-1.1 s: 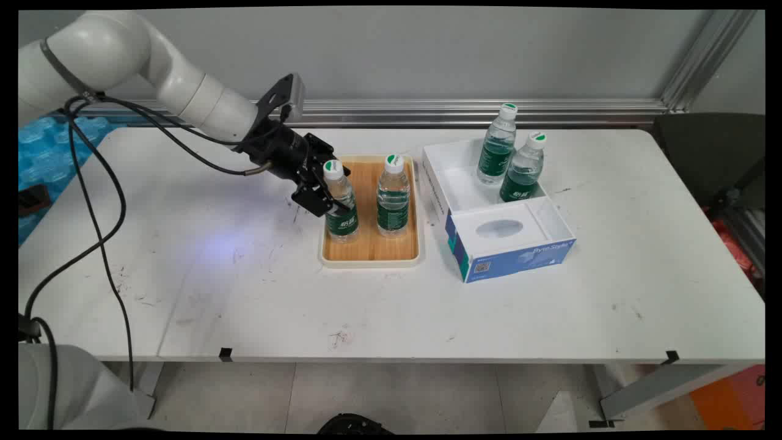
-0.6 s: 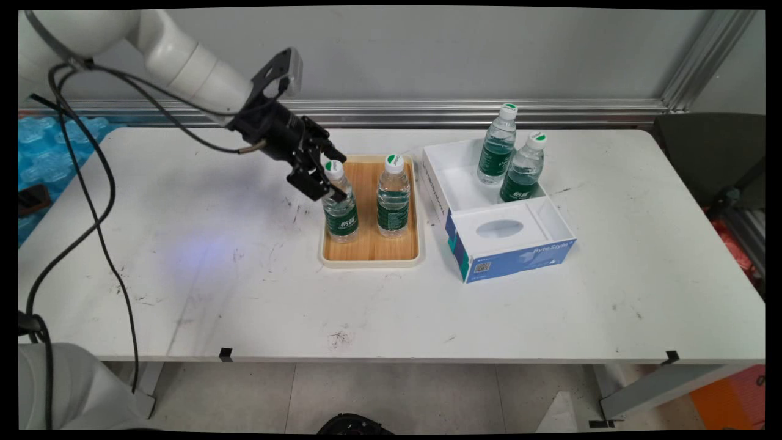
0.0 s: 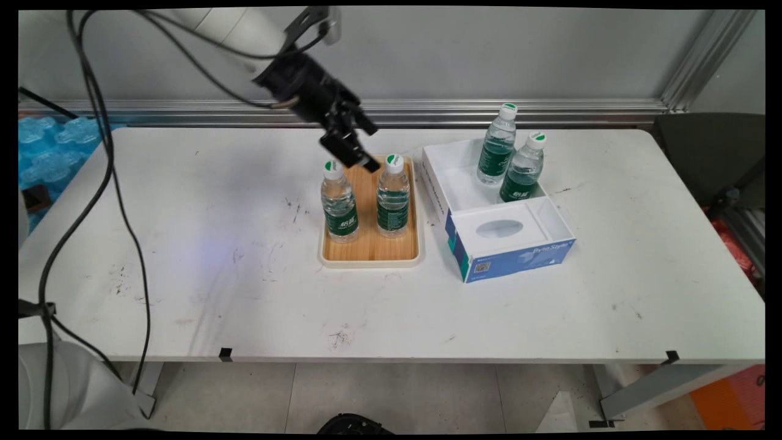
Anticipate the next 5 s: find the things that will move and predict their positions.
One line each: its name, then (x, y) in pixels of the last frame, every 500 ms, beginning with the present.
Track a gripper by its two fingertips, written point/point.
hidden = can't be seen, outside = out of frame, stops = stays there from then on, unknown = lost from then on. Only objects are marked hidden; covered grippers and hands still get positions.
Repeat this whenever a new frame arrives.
clear water bottle with green label: (522, 175) (522, 175) (522, 175) (522, 175) (522, 174) (523, 171) (527, 165) (515, 147) (479, 128) (436, 117) (400, 123)
black two-finger gripper: (375, 167)/(374, 131) (424, 150)/(419, 112) (473, 154)/(465, 117) (507, 166)/(499, 129) (530, 172)/(521, 140) (540, 169)/(532, 146) (544, 163)/(535, 141) (530, 143)/(523, 121) (494, 125)/(489, 102) (451, 114)/(448, 92) (413, 121)/(411, 99)

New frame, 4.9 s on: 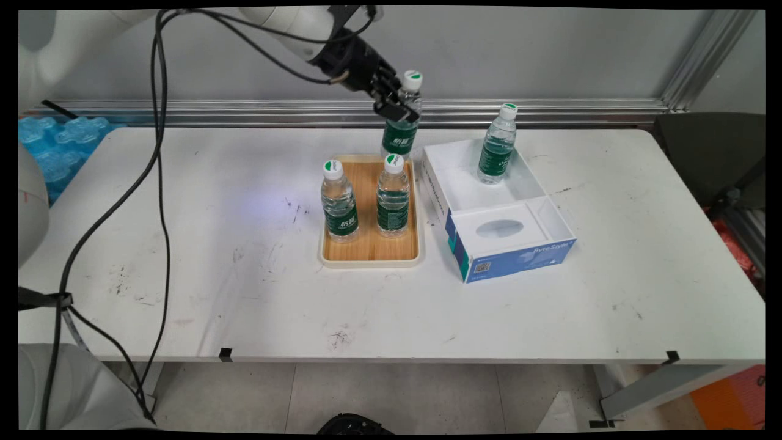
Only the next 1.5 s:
clear water bottle with green label: (402, 121) (391, 139) (396, 149) (401, 153)
black two-finger gripper: (414, 119)/(412, 97) (405, 134)/(403, 113) (409, 144)/(406, 122) (412, 148)/(409, 126)

